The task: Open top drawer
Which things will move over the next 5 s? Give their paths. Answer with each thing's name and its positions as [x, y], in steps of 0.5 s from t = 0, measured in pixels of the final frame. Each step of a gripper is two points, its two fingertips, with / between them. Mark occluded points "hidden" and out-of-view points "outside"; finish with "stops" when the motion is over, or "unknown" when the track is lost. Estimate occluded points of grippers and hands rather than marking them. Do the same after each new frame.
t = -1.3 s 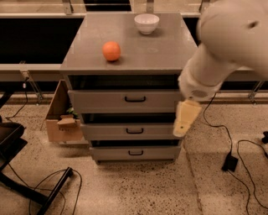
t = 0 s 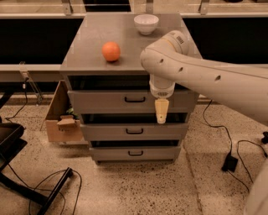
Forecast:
grey drawer with black handle: [134, 96] [134, 96] [134, 96] [134, 96] [134, 96] [134, 96] [134, 100] stops
robot gripper with yellow fingers: [161, 123]/[160, 101] [160, 121]/[159, 100] [158, 120]/[157, 99] [156, 121]/[156, 100] [156, 120]/[156, 102] [156, 115]/[157, 105] [157, 112]/[158, 108] [158, 112]/[159, 108] [158, 117]/[158, 105] [157, 122]/[157, 101] [158, 127]/[158, 105]

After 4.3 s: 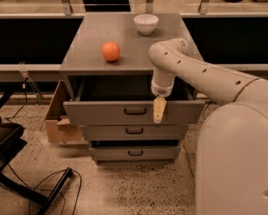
grey drawer with black handle: [134, 102] [134, 102] [134, 104] [135, 108] [135, 116] stops
robot gripper with yellow fingers: [157, 122]/[157, 101] [158, 125]/[158, 103] [158, 130]/[158, 111] [158, 134]/[159, 120] [161, 136]/[161, 133] [161, 136]/[161, 132] [160, 136]/[160, 132] [160, 139]/[160, 128] [159, 145]/[159, 122] [162, 161]/[162, 140] [166, 186]/[166, 173]

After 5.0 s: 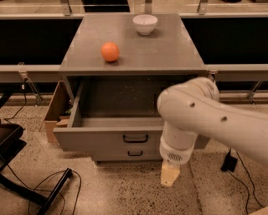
grey drawer with black handle: [135, 115] [135, 115] [135, 115] [135, 115] [135, 115] [135, 115] [135, 115] [135, 116] [135, 118] [135, 121] [135, 125]
robot gripper with yellow fingers: [166, 186]/[166, 173] [173, 200]/[172, 194] [171, 191]/[170, 187] [165, 172]/[164, 148] [157, 155]/[157, 127] [156, 151]/[156, 126] [157, 151]/[156, 126] [158, 154]/[158, 130] [161, 163]/[162, 142] [164, 155]/[164, 150] [166, 156]/[166, 152]

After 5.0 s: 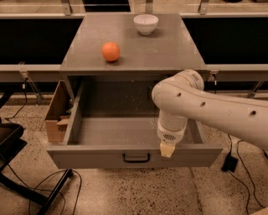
grey drawer with black handle: [135, 125] [136, 127] [136, 129] [136, 131] [137, 133] [137, 135] [137, 134] [137, 134] [137, 133] [136, 124] [136, 124]
robot gripper with yellow fingers: [166, 156]/[166, 152] [169, 159]/[168, 155] [171, 163]/[170, 159] [172, 166]/[171, 161] [174, 170]/[174, 166] [178, 173]/[177, 169] [179, 174]/[178, 170] [178, 178]/[177, 169] [175, 191]/[175, 167] [174, 200]/[174, 170] [185, 191]/[184, 162]

